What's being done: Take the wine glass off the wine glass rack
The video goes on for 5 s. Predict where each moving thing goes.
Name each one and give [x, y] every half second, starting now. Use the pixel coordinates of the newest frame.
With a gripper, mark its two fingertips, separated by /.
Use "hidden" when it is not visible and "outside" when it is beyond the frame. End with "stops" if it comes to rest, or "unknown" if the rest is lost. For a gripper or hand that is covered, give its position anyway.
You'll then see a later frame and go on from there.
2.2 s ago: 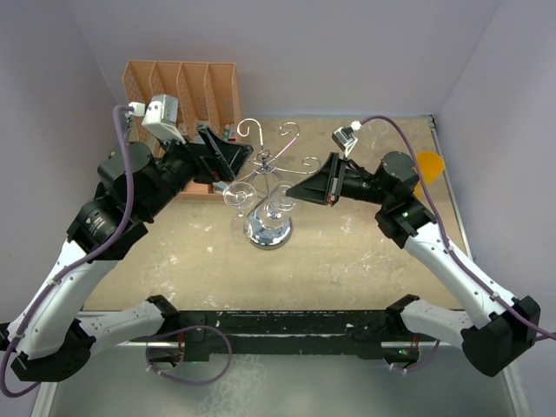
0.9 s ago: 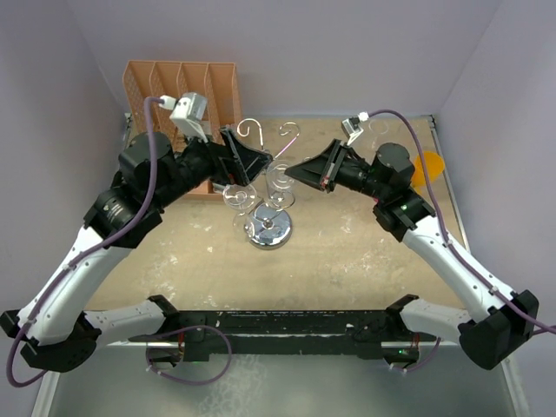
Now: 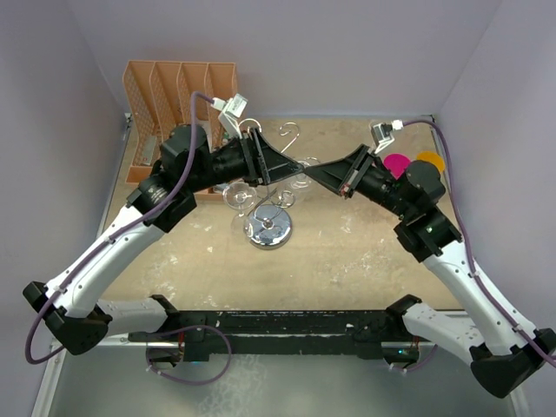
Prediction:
clear wine glass: [301, 182] [308, 186] [320, 194] [331, 174] [333, 164] [331, 166] [332, 182] [351, 170] [375, 149] [374, 141] [346, 153]
robot's left gripper: [294, 168]/[302, 167] [306, 174]/[308, 173] [317, 182]/[317, 182] [320, 170]/[320, 170] [283, 145]/[282, 145] [259, 157]/[258, 157] [256, 164]/[255, 164] [289, 151]/[261, 159] [224, 132]/[238, 138] [148, 134]/[183, 133] [138, 141]/[177, 140]
robot's right gripper: [305, 169]/[306, 169] [315, 171]/[315, 172] [319, 169]/[324, 172] [377, 168]/[387, 159] [389, 163]/[400, 153] [376, 183]/[376, 160] [361, 198]/[360, 194] [366, 201]/[366, 198] [401, 148]/[401, 147] [371, 148]/[373, 148] [331, 150]/[333, 150]

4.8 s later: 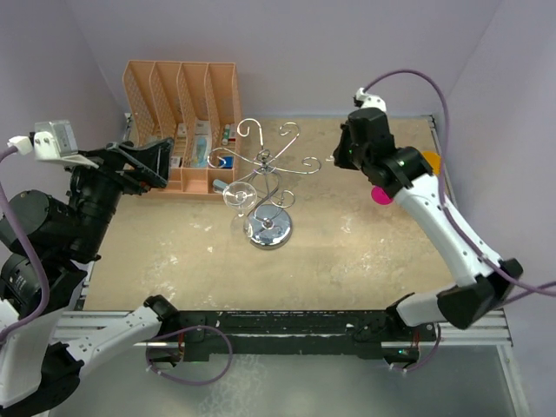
robot's left gripper: [134, 139]/[172, 137] [143, 146]/[182, 148] [139, 151]/[177, 155] [134, 156]/[173, 161] [136, 156]/[175, 160] [157, 159]/[192, 160] [188, 173]/[217, 172] [214, 196]/[228, 191] [223, 204]/[236, 197] [230, 203]/[237, 198] [231, 202]/[235, 200]
robot's right gripper: [339, 152]/[340, 153] [337, 146]/[339, 146] [336, 140]/[337, 140] [340, 144]/[341, 144] [337, 137]/[344, 137] [332, 125]/[349, 125] [336, 148]/[359, 139] [343, 184]/[362, 165] [339, 187]/[356, 172] stops

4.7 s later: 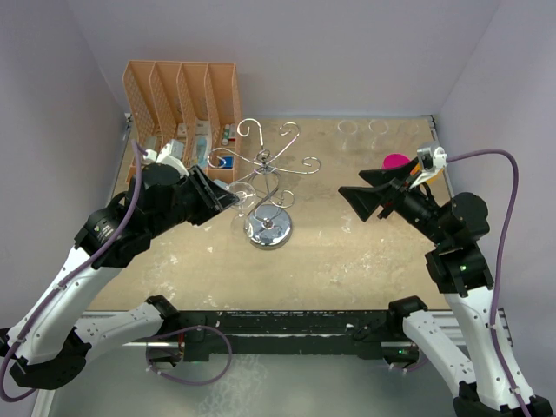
clear champagne flute: [242, 214] [247, 213] [240, 214] [228, 214] [230, 213] [224, 206] [243, 198] [250, 201] [248, 213] [248, 205] [258, 159]
robot's left gripper: [230, 202]/[236, 198] [232, 201]/[234, 200] [229, 203]/[231, 202] [230, 201]/[230, 201] [228, 199]/[228, 198] [221, 191]/[221, 191] [234, 184]/[235, 184] [241, 186]/[242, 186] [242, 201]/[242, 201] [237, 198]/[237, 198] [223, 145]/[223, 145]
robot's right gripper: [341, 186]/[359, 171] [341, 186]/[360, 172] [342, 186]/[361, 171] [342, 185]/[361, 171] [342, 185]/[362, 171] [342, 185]/[362, 170] [342, 185]/[363, 169] [342, 181]/[365, 163] [341, 181]/[364, 162] [339, 188]/[354, 162] [342, 187]/[348, 160]

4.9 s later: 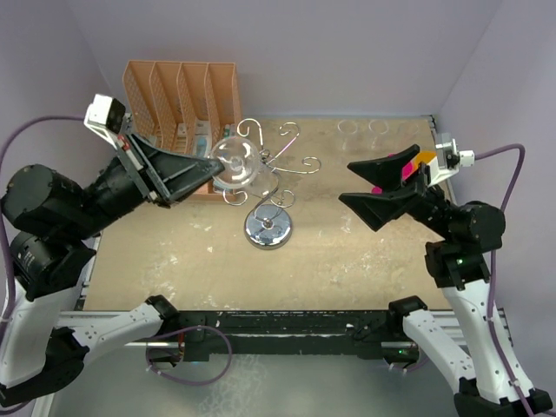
clear champagne flute: [248, 171] [295, 110] [317, 83] [321, 86] [325, 94] [329, 102] [333, 116] [337, 126] [352, 116] [380, 124] [364, 159]
robot's left gripper: [225, 161]/[224, 161] [259, 80]/[258, 80] [265, 64]/[265, 63] [258, 74]/[258, 74] [254, 80]/[254, 80] [264, 77]/[263, 77] [265, 84]/[265, 83] [283, 114]/[245, 91] [246, 135]/[237, 129] [157, 145]/[184, 137] [145, 147]/[179, 140]
robot's right gripper: [341, 190]/[349, 162] [341, 158]/[343, 136] [344, 140]/[343, 118] [366, 149]/[365, 116] [359, 134]/[360, 107] [361, 142]/[357, 121] [363, 155]/[362, 153] [368, 161]/[368, 159] [388, 129]/[388, 128] [396, 141]/[397, 141] [370, 175]/[371, 175]

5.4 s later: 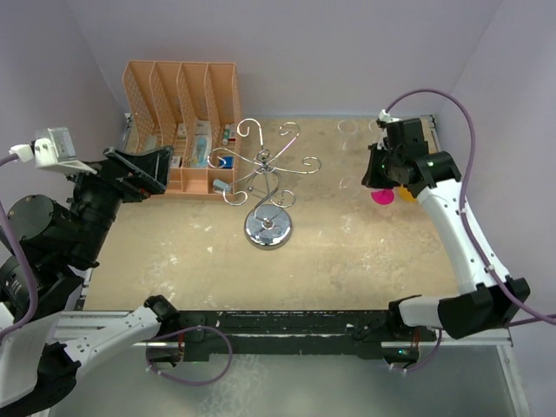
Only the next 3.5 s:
robot's left gripper: [136, 151]/[171, 145] [127, 156]/[163, 152] [129, 155]/[166, 152] [131, 155]/[168, 152] [145, 152]/[184, 148] [173, 144]/[212, 140] [174, 132]/[213, 125] [129, 128]/[166, 116]
robot's right gripper: [366, 182]/[367, 182] [363, 183]/[364, 183] [367, 183]/[368, 183] [360, 169]/[372, 169] [351, 147]/[379, 148] [359, 125]/[396, 121] [398, 133]/[442, 126] [468, 137]/[521, 136]

